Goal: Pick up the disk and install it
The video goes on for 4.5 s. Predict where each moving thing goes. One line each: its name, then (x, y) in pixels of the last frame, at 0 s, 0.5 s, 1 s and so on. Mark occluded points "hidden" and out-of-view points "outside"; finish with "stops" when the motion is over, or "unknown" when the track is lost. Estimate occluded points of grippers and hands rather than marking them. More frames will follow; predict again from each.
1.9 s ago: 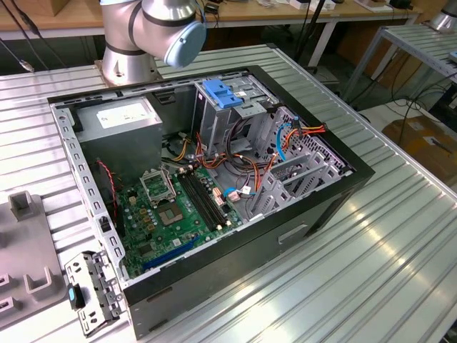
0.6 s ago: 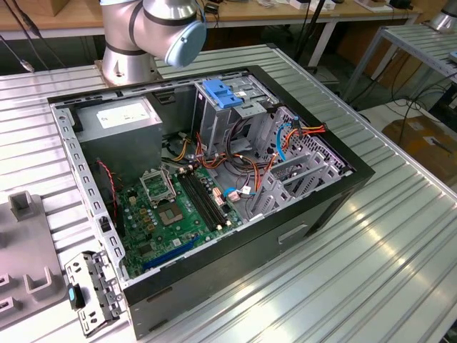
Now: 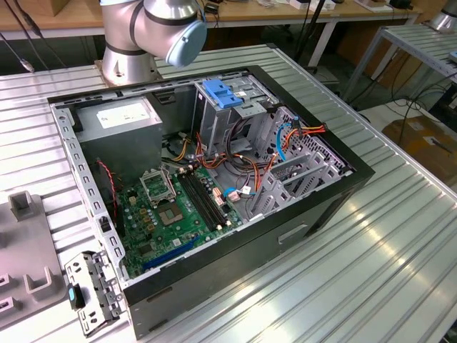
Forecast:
hard disk in blue caddy: hidden hidden hidden hidden hidden hidden hidden (3, 104) (5, 96) (7, 88)

